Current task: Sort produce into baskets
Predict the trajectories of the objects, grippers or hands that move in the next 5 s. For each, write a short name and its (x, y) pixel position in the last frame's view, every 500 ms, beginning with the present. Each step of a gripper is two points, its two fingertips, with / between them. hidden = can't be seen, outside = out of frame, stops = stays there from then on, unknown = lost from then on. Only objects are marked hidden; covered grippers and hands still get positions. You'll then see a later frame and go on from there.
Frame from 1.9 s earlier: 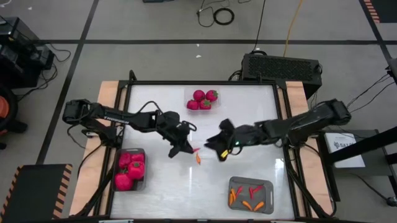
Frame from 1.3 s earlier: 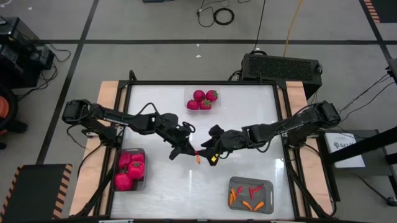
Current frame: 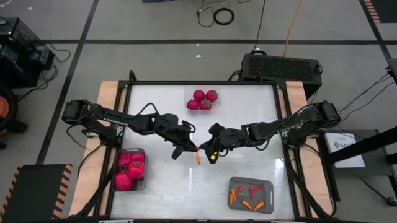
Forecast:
red chili pepper: (198, 149) (201, 159) (234, 193) (238, 191) hidden hidden (248, 187) stops
robot's left gripper: (198, 149)/(198, 150) (199, 142)/(198, 149) (192, 138)/(192, 146) (193, 138)/(192, 146) (191, 138)/(191, 146) (177, 142)/(178, 150) (166, 134)/(167, 142) (162, 126)/(164, 134) stops
robot's right gripper: (200, 147)/(200, 147) (203, 156)/(203, 156) (239, 195)/(239, 195) (251, 191)/(253, 190) (240, 188)/(243, 185) (211, 162)/(214, 161) (194, 154)/(198, 152) (192, 153)/(197, 152) (193, 153)/(197, 151) (196, 148)/(200, 146) (199, 153)/(203, 151)

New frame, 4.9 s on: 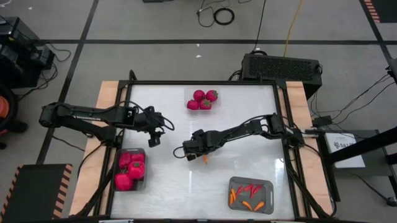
orange chili pepper: (205, 159) (207, 160) (207, 160) hidden hidden hidden hidden (242, 197) stops
robot's left gripper: (163, 124)/(165, 133) (164, 124)/(165, 132) (165, 123)/(166, 132) (169, 122)/(171, 130) (170, 122)/(172, 130) (172, 121)/(174, 130) (172, 125)/(174, 134) (166, 120)/(167, 127) (152, 108)/(155, 116) (151, 104)/(155, 111) (133, 97)/(136, 105)
robot's right gripper: (199, 151)/(203, 149) (202, 156)/(206, 155) (204, 157)/(205, 157) (222, 162)/(222, 162) (237, 183)/(237, 183) (240, 187)/(243, 185) (233, 178)/(236, 175) (227, 130)/(227, 130) (230, 125)/(230, 125) (211, 117)/(211, 117) (214, 116)/(214, 116)

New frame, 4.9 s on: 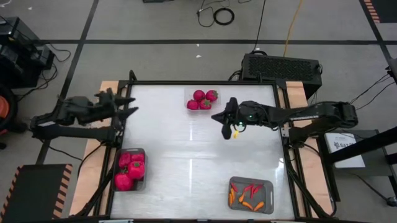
robot's left gripper: (138, 100)/(141, 108) (132, 99)/(134, 106) (153, 112)/(153, 117) (155, 116)/(156, 122) stops
robot's right gripper: (211, 116)/(211, 116) (229, 117)/(229, 117) (239, 118)/(239, 118) (246, 121)/(246, 121) (250, 121)/(250, 121) (248, 122)/(248, 122) (246, 130)/(246, 130) stops

